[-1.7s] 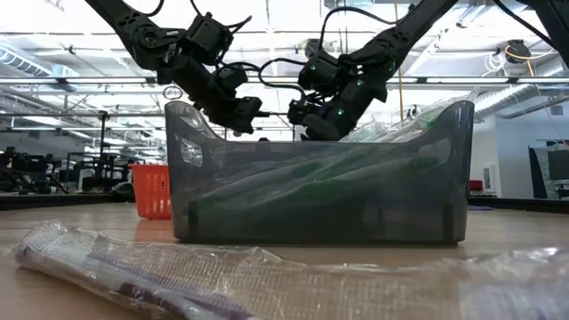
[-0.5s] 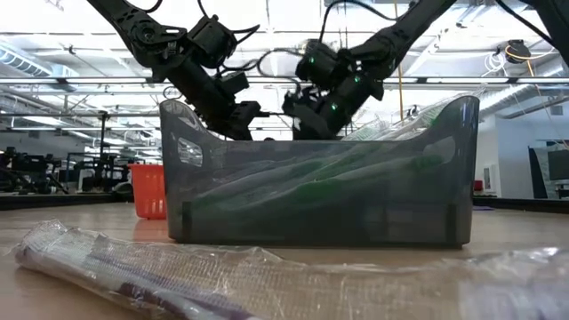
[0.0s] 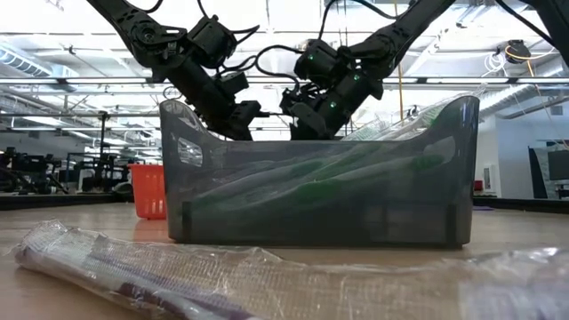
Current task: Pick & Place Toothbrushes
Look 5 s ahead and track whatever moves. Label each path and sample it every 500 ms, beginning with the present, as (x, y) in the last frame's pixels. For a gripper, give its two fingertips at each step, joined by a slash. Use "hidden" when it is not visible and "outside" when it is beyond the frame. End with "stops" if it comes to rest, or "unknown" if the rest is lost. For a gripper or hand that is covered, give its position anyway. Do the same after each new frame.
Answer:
robot's left gripper: (246, 140)/(253, 141) (246, 140)/(253, 141) (246, 140)/(253, 141) (246, 140)/(253, 141) (246, 140)/(253, 141) (246, 140)/(253, 141) (246, 140)/(253, 141) (246, 140)/(253, 141) (246, 140)/(253, 141) (244, 140)/(251, 142) (264, 139)/(269, 138)
robot's right gripper: (280, 175)/(284, 177) (276, 193)/(282, 194) (281, 195)/(284, 196) (282, 178)/(282, 178) (278, 181)/(283, 184) (276, 198)/(286, 199) (291, 196)/(297, 196) (302, 212)/(303, 212) (295, 184)/(295, 184) (298, 146)/(298, 146) (315, 129)/(315, 129)

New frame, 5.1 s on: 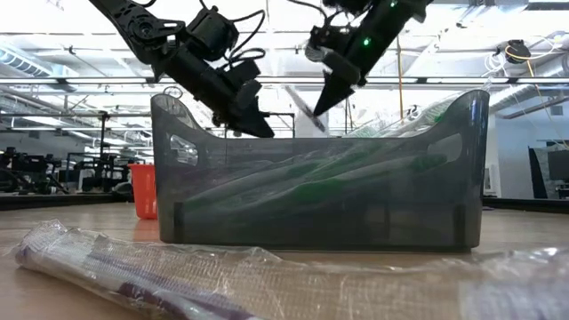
wrapped purple toothbrush: (306, 109) (326, 102) (349, 102) hidden (461, 204) stops
robot's left gripper: (269, 136)/(274, 135) (286, 123)/(288, 121) (295, 164)/(297, 164) (292, 184)/(293, 184) (289, 185)/(290, 185) (282, 188)/(284, 186) (288, 186)/(290, 184) (271, 144)/(274, 140) (211, 147)/(217, 144) (210, 160)/(216, 157) (207, 163)/(213, 160)
robot's right gripper: (317, 122)/(317, 122) (332, 101)/(332, 101) (359, 110)/(359, 110) (402, 150)/(402, 150) (412, 169)/(414, 167) (402, 165)/(405, 163) (396, 161)/(399, 160) stops

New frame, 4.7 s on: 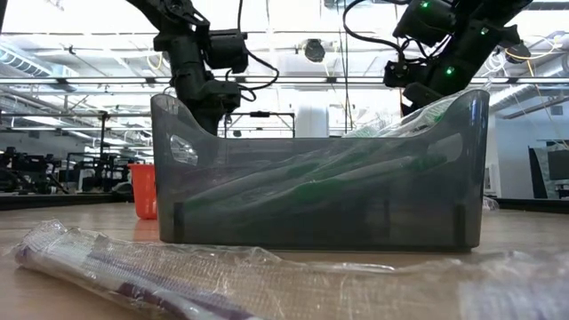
orange plastic basket: (175, 191) (168, 187) (160, 183) (153, 186) (147, 191) stops
wrapped red toothbrush: hidden hidden hidden hidden (202, 129) (245, 97) (277, 108) hidden hidden hidden hidden
robot's left gripper: (207, 161)/(213, 157) (207, 162)/(214, 160) (216, 170)/(222, 167) (219, 162)/(219, 162) (216, 112)/(216, 112) (258, 56)/(258, 56) (284, 82)/(284, 82) (282, 103)/(286, 99) (275, 96)/(280, 90) (249, 110)/(254, 105) (241, 114)/(245, 110)
robot's right gripper: (393, 159)/(396, 158) (393, 159)/(396, 158) (393, 159)/(396, 158) (393, 159)/(396, 158) (390, 157)/(393, 157) (388, 156)/(391, 156) (396, 161)/(398, 160) (401, 164)/(403, 162) (419, 193)/(423, 191) (431, 211)/(435, 210) (439, 218)/(440, 217)

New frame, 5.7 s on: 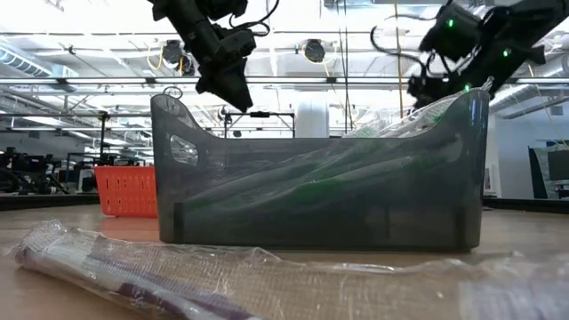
wrapped purple toothbrush: hidden (348, 64) (335, 30) (333, 30) (331, 30) (329, 33) (328, 36) (305, 49) (231, 78) (201, 108) hidden
robot's left gripper: (246, 110)/(251, 107) (287, 69)/(291, 61) (311, 14)/(313, 3) (314, 7)/outside (320, 11)/(323, 0) outside outside (317, 2)/outside (248, 63)/(249, 61) (222, 108)/(223, 107) (207, 140)/(208, 139)
robot's right gripper: (413, 167)/(413, 167) (357, 80)/(357, 80) (340, 46)/(340, 46) (332, 50)/(332, 50) (330, 43)/(330, 43) (330, 45)/(330, 45) (330, 49)/(330, 49) (330, 52)/(331, 55) (330, 66)/(333, 73) (331, 70)/(333, 76) (331, 72)/(334, 78)

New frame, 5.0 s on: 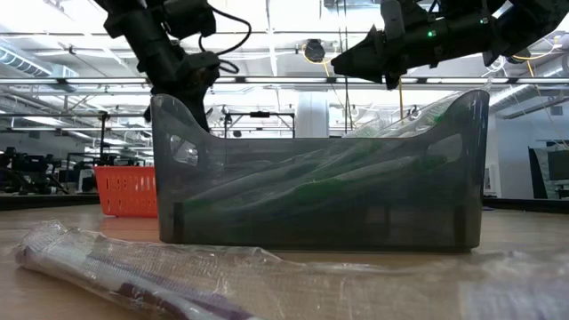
robot's left gripper: (207, 140)/(208, 139) (199, 148)/(206, 144) (224, 131)/(232, 123) (227, 128)/(234, 121) (231, 125)/(238, 118) (231, 125)/(238, 118) (231, 125)/(238, 118) (235, 122)/(241, 115) (235, 122)/(241, 115) (235, 122)/(241, 115) (258, 95)/(263, 85)
robot's right gripper: (331, 72)/(334, 78) (331, 73)/(334, 78) (339, 112)/(343, 116) (346, 165)/(350, 165) (351, 196)/(354, 194) (344, 202)/(346, 199) (343, 200)/(346, 195) (341, 210)/(344, 203) (352, 217)/(353, 217) (356, 187)/(356, 187) (341, 126)/(341, 126)

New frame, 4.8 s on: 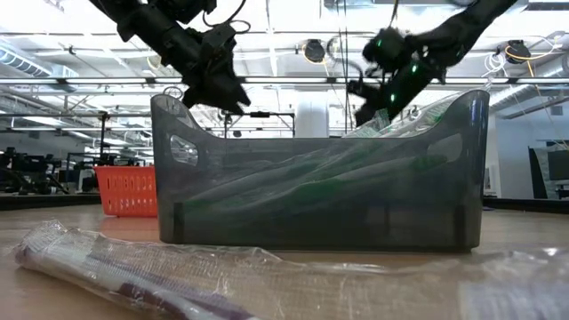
wrapped purple toothbrush: hidden (300, 72) (299, 37) (294, 27) (296, 29) (285, 36) (214, 62) (176, 100) (159, 124) hidden hidden
robot's left gripper: (243, 114)/(249, 105) (277, 52)/(282, 40) (280, 36)/(284, 24) (283, 9)/outside (285, 1)/outside (282, 8)/(282, 7) (221, 43)/(221, 42) (181, 103)/(181, 102) (165, 137)/(166, 136) (165, 150)/(168, 148) (171, 144)/(176, 140)
robot's right gripper: (348, 152)/(348, 152) (331, 91)/(331, 91) (316, 52)/(316, 52) (315, 47)/(315, 47) (316, 52)/(316, 52) (317, 57)/(318, 59) (321, 70)/(324, 77) (323, 64)/(324, 71) (328, 72)/(328, 79) (329, 75)/(329, 81) (336, 83)/(335, 89)

